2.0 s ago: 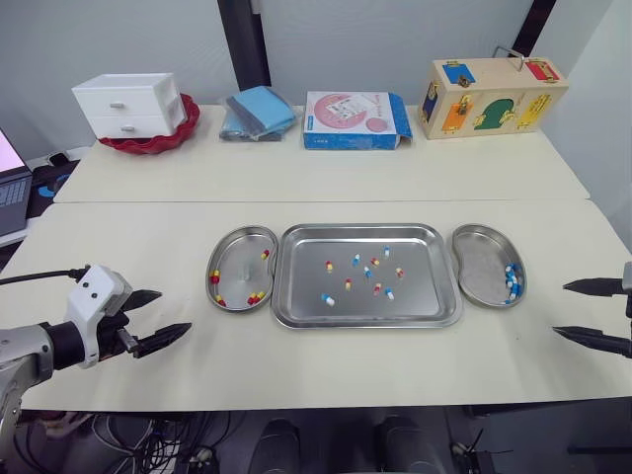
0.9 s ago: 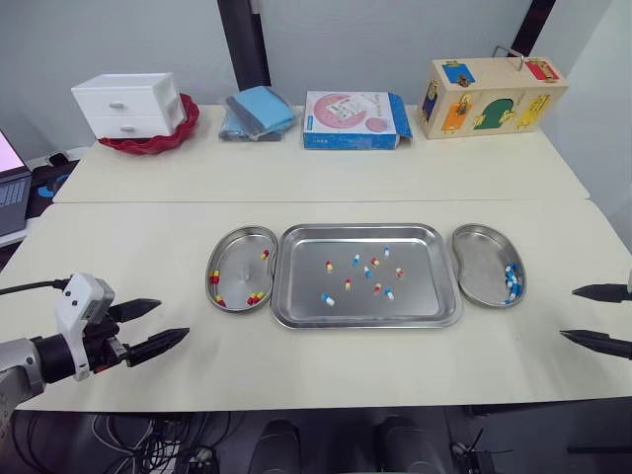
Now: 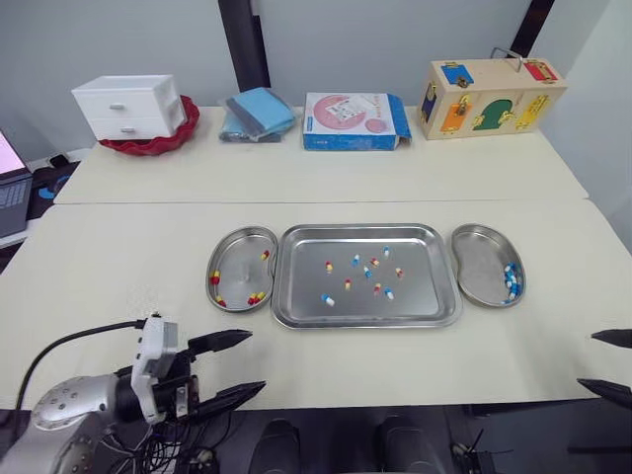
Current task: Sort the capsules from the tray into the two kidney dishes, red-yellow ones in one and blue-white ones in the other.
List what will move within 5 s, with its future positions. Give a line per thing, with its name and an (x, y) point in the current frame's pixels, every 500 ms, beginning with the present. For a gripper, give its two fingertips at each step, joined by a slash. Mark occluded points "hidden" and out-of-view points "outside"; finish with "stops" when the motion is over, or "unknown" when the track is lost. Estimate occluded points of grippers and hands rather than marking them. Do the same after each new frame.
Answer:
blue-white capsule: (328, 299) (328, 299) (328, 299) (328, 299) (327, 298) (399, 271) (494, 259) (501, 277) stops
left gripper: (253, 333)/(267, 382) (257, 323)/(276, 374) (258, 318)/(281, 365) (260, 320)/(285, 366) (265, 319)/(288, 367) (279, 314)/(298, 367) (295, 305)/(309, 364) (298, 301)/(315, 358) (256, 294)/(284, 336) (164, 321)/(204, 344) (135, 327)/(178, 346)
right gripper: (591, 336)/(576, 379) (484, 313)/(470, 364) (369, 279)/(361, 308) (337, 286)/(329, 310) (328, 290)/(324, 304) (398, 266)/(397, 274) (492, 255)/(491, 262) (504, 262)/(503, 266) (525, 270)/(503, 292) (540, 290)/(511, 324) (522, 302)/(498, 340)

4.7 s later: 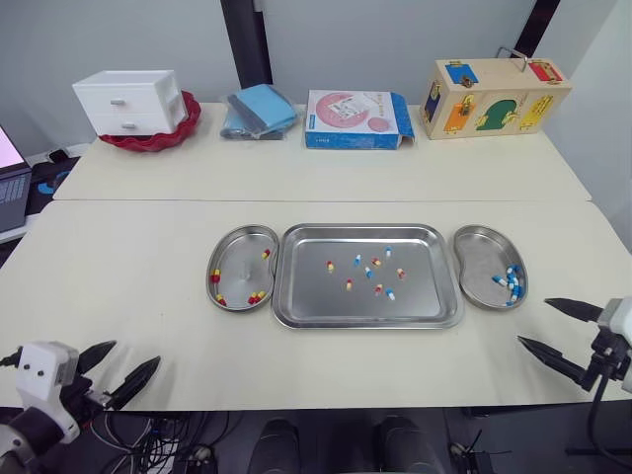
left gripper: (117, 341)/(161, 356) (147, 318)/(189, 338) (177, 295)/(216, 320) (266, 261)/(294, 292) (314, 247)/(333, 270) (324, 249)/(337, 268) (327, 252)/(334, 263) (292, 247)/(301, 257) (231, 238)/(247, 250) (217, 243)/(247, 270) (201, 272)/(233, 298)
right gripper: (543, 300)/(516, 336) (507, 303)/(485, 343) (471, 305)/(453, 350) (446, 301)/(424, 345) (438, 300)/(413, 343) (438, 307)/(412, 349) (435, 307)/(411, 351) (415, 304)/(395, 352) (384, 298)/(370, 353) (386, 295)/(370, 348) (435, 301)/(418, 351)

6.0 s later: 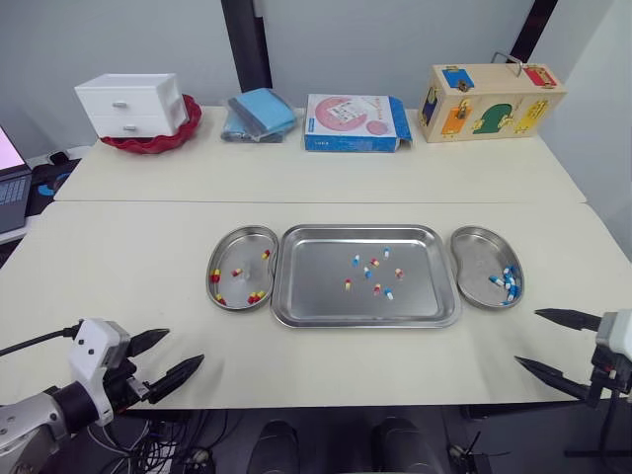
red-yellow capsule: (349, 284) (349, 284) (349, 284) hidden (351, 284) (351, 284) (351, 277) (305, 266) (244, 275) (240, 281) (239, 290)
left gripper: (170, 330)/(204, 355) (180, 330)/(210, 358) (284, 278)/(310, 314) (347, 250)/(372, 279) (346, 267)/(367, 292) (352, 274)/(362, 289) (353, 273)/(355, 280) (306, 262)/(307, 267) (241, 267)/(246, 272) (217, 269)/(234, 280) (181, 284)/(213, 310)
right gripper: (534, 311)/(513, 356) (462, 303)/(443, 352) (447, 319)/(427, 365) (443, 324)/(421, 368) (442, 325)/(418, 369) (439, 323)/(415, 367) (440, 320)/(416, 363) (443, 309)/(423, 356) (432, 291)/(420, 343) (424, 286)/(412, 340) (452, 286)/(436, 334)

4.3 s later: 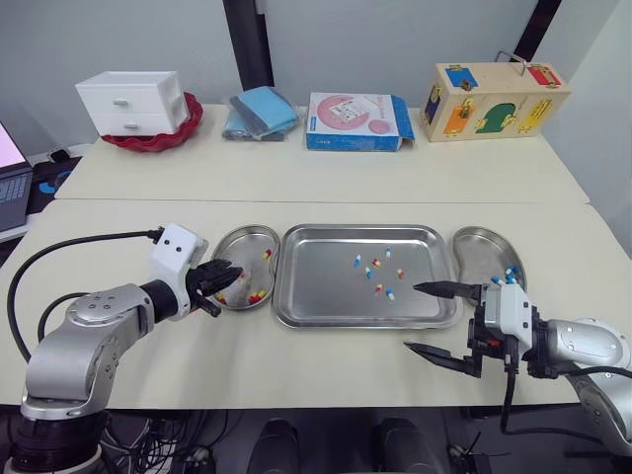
red-yellow capsule: (241, 277) (240, 287) stops
left gripper: (232, 263)/(243, 269) (195, 278)/(222, 298) (159, 321)/(193, 346) (168, 329)/(200, 359) (262, 305)/(286, 349) (261, 310)/(283, 355) (268, 311)/(291, 355) (272, 312)/(295, 356) (273, 313)/(297, 356) (277, 310)/(300, 353) (289, 306)/(310, 356)
right gripper: (413, 286)/(403, 343) (441, 286)/(427, 336) (509, 298)/(490, 340) (549, 311)/(528, 350) (538, 345)/(517, 389) (449, 270)/(423, 309) (388, 248)/(369, 275) (361, 245)/(348, 262) (356, 253)/(348, 263) (351, 251)/(345, 260) (428, 242)/(421, 251)

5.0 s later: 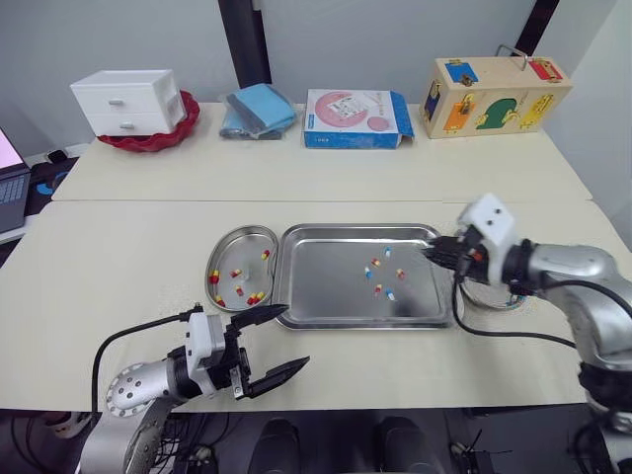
left gripper: (289, 306)/(310, 356) (311, 313)/(321, 375) (311, 308)/(324, 368) (223, 337)/(248, 379) (135, 366)/(173, 389) (188, 325)/(219, 360) (288, 294)/(303, 337) (347, 282)/(353, 320) (362, 281)/(365, 314) (376, 280)/(377, 308) (382, 282)/(382, 303)
right gripper: (428, 242)/(421, 251) (499, 257)/(488, 262) (487, 262)/(481, 263) (500, 286)/(484, 304) (513, 311)/(487, 346) (499, 322)/(477, 360) (475, 322)/(454, 365) (464, 320)/(441, 362) (460, 320)/(436, 361) (457, 321)/(431, 360) (455, 321)/(428, 359)

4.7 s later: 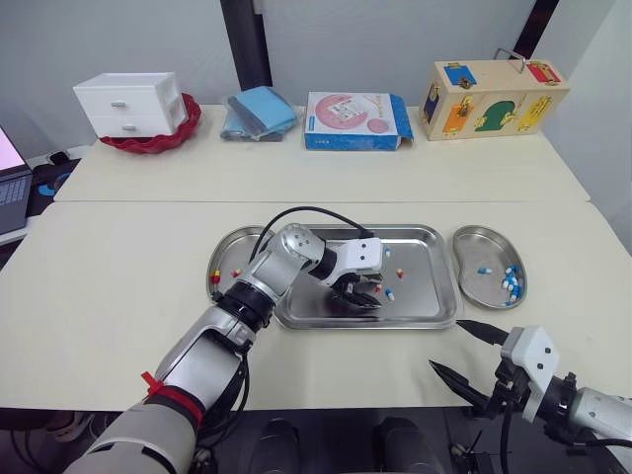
red-yellow capsule: (378, 289) (379, 291) (380, 292) hidden (355, 290) (355, 290) (356, 293) (356, 297) (352, 295) hidden hidden
left gripper: (382, 279)/(382, 305) (383, 284)/(383, 301) (382, 288)/(382, 297) (366, 285)/(365, 290) (341, 275)/(341, 283) (352, 276)/(360, 299) (355, 287)/(361, 302) (359, 292)/(360, 299) (353, 284)/(350, 290) (316, 260)/(314, 265) (261, 257)/(258, 261)
right gripper: (455, 321)/(429, 359) (455, 321)/(427, 359) (454, 321)/(426, 358) (452, 317)/(425, 356) (448, 310)/(424, 352) (446, 311)/(421, 352) (445, 313)/(419, 353) (442, 314)/(417, 355) (442, 313)/(417, 354) (434, 311)/(411, 354) (394, 308)/(378, 361)

